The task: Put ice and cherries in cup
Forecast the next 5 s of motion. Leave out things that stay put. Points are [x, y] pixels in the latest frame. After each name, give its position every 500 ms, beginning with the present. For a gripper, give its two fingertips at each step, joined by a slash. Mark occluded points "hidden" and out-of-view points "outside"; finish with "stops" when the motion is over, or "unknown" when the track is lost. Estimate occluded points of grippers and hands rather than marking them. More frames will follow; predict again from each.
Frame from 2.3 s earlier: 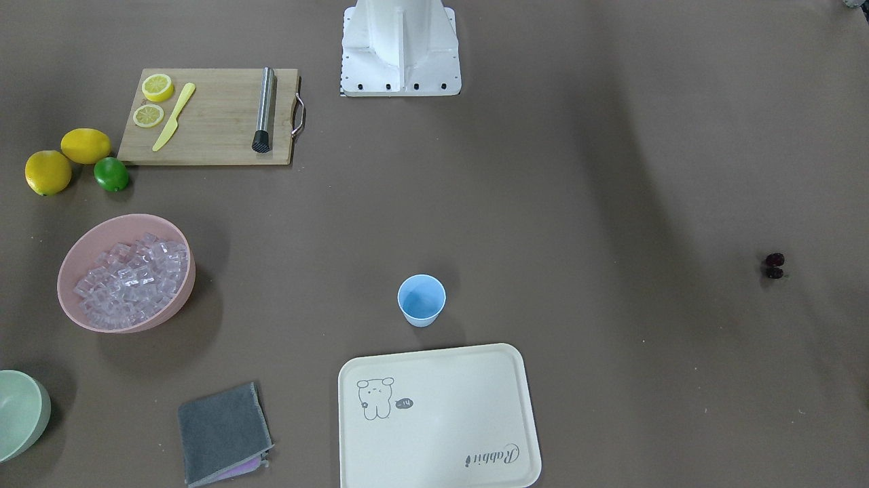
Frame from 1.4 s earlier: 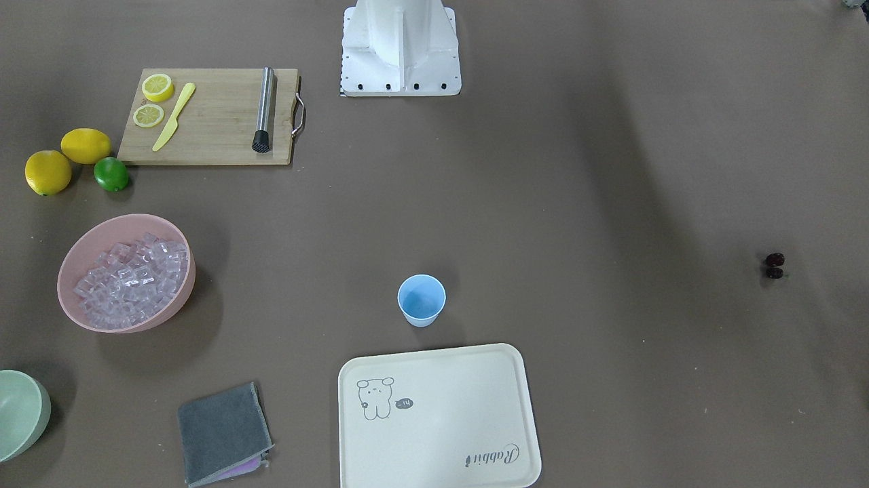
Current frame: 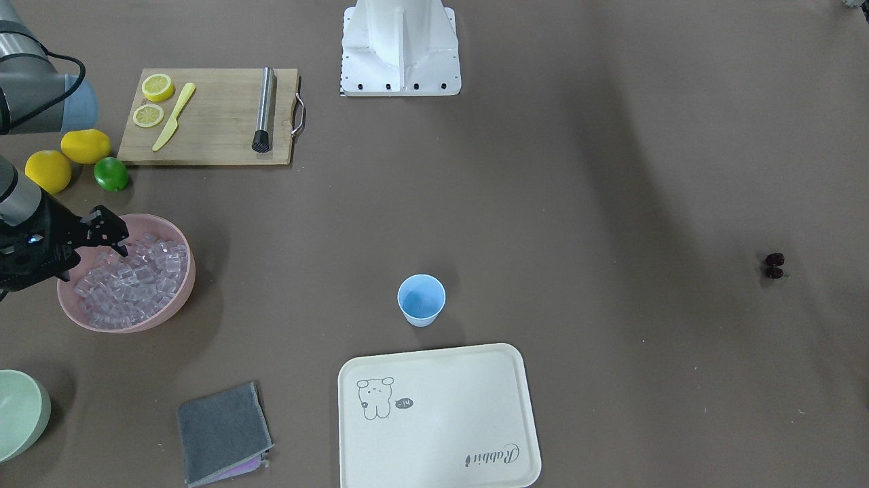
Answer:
robot's right gripper: [125, 254]/[72, 277] [143, 267]/[95, 290] [143, 272]/[114, 286] [129, 276]/[121, 280] [128, 272]/[116, 277] [147, 265]/[108, 283] [156, 265]/[121, 278] [151, 267]/[115, 280] [150, 269]/[122, 279] [146, 268]/[124, 276] [135, 265]/[120, 270]

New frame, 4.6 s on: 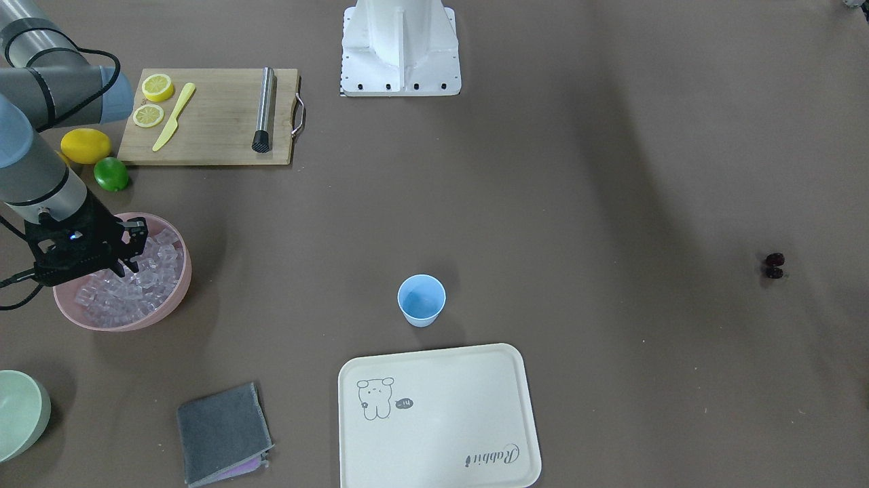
clear ice cube: [137, 262] [137, 262] hidden hidden hidden hidden hidden hidden [360, 274] [401, 285] [424, 295]
robot's right gripper: [138, 269]/[125, 274] [138, 264]/[122, 270] [153, 261]/[112, 274] [155, 260]/[114, 274] [155, 262]/[120, 274] [148, 267]/[134, 272] [139, 264]/[124, 269] [232, 258]/[217, 262] [398, 269]/[383, 271] [435, 284]/[421, 285] [432, 275]/[402, 279]

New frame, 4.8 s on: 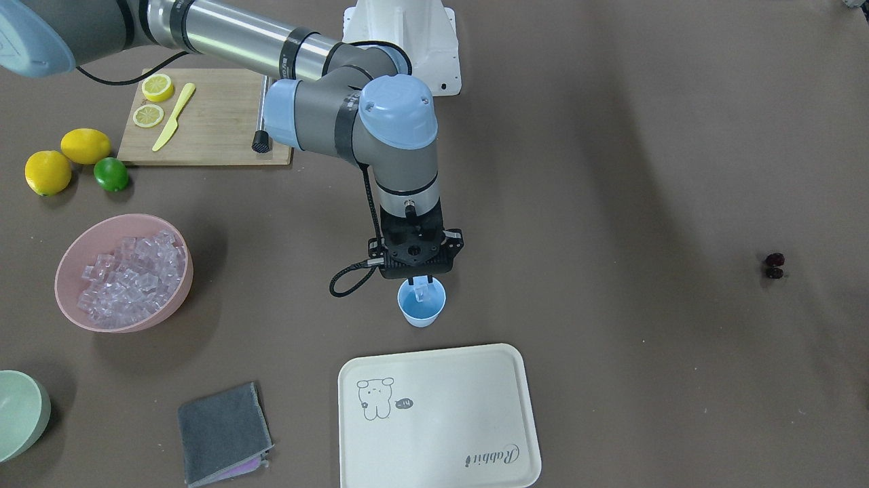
clear ice cube: [422, 290] [426, 301] [428, 308] stops
robot's right gripper: [430, 279]/[414, 281] [428, 276]/[388, 281] [285, 284]/[241, 292] [153, 278]/[108, 287] [154, 277]/[107, 286] [158, 275]/[100, 285] [163, 281]/[107, 293] [165, 289]/[117, 300] [151, 287]/[119, 294] [159, 264]/[124, 271] [320, 258]/[287, 261]

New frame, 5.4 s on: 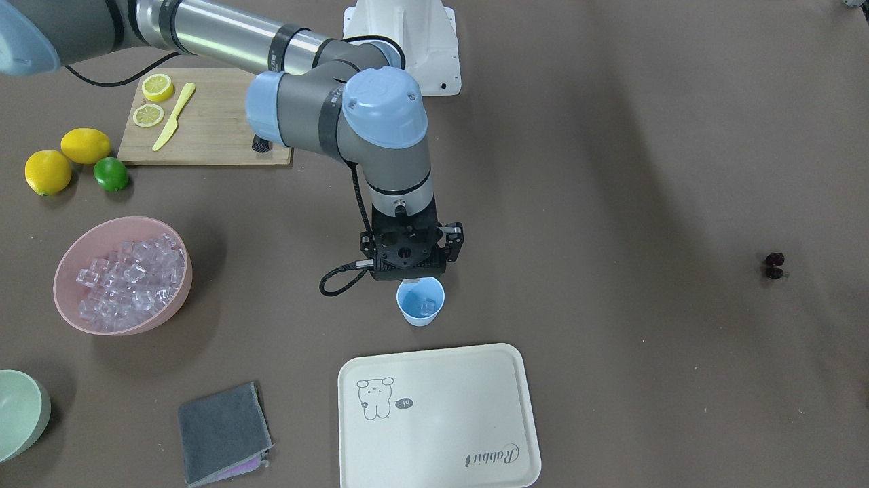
clear ice cube: [411, 278] [414, 285] [417, 293] stops
robot's left gripper: outside outside outside outside outside outside outside outside/[854, 206] [844, 261]/[797, 242] [813, 277]/[769, 257] [805, 275]/[767, 259]
robot's right gripper: [433, 273]/[403, 276] [447, 279]/[417, 282] [441, 284]/[411, 287] [435, 287]/[406, 290] [444, 285]/[399, 289] [431, 277]/[376, 284] [267, 249]/[208, 266] [42, 223]/outside outside outside outside

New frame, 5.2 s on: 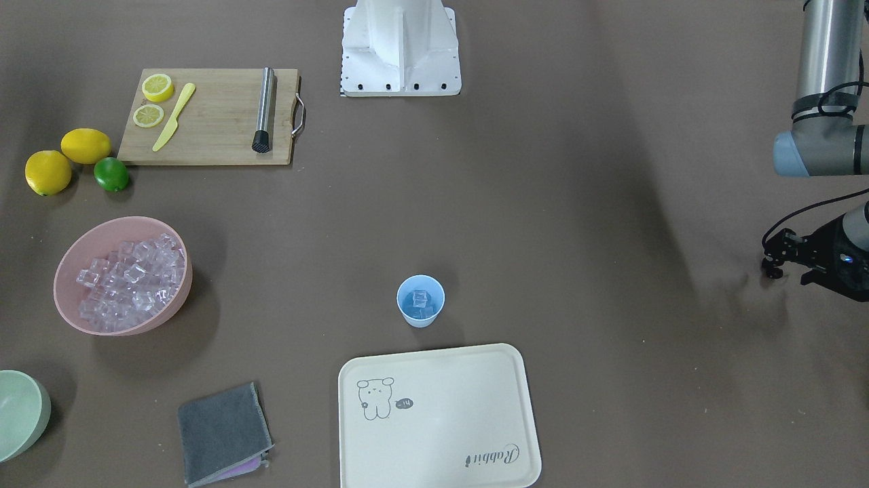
pair of dark cherries: [771, 266] [766, 271] [761, 277] [738, 280] [666, 276] [595, 273] [504, 274] [421, 281] [422, 294] [422, 307] [422, 310]
robot's left gripper: [802, 275]/[766, 260] [789, 272]/[773, 266] [785, 274]/[773, 269] [776, 285]/[764, 281] [757, 281]/[743, 278] [648, 270]/[633, 270] [517, 273]/[502, 276] [457, 289]/[443, 294] [446, 286]/[433, 291] [452, 280]/[418, 293] [508, 272]/[456, 289]

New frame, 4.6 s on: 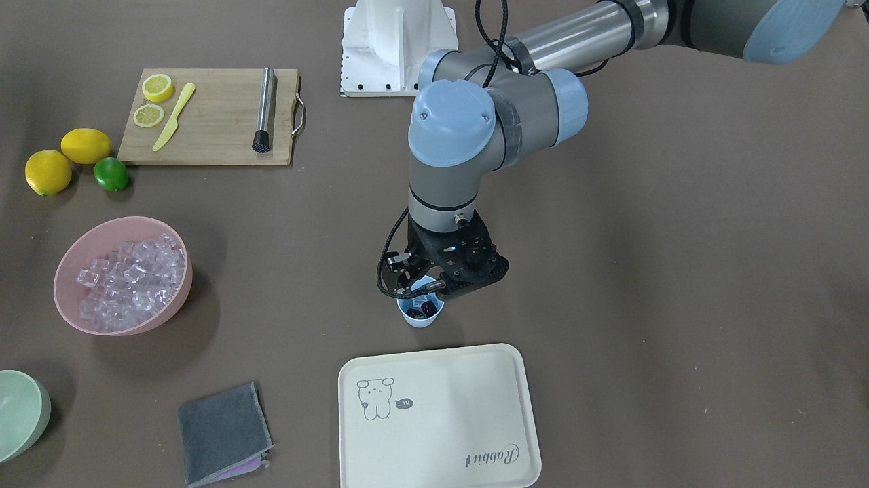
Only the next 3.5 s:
robot's left gripper: [457, 276]/[412, 294] [548, 269]/[497, 284] [753, 232]/[701, 239] outside/[862, 187] outside outside outside outside

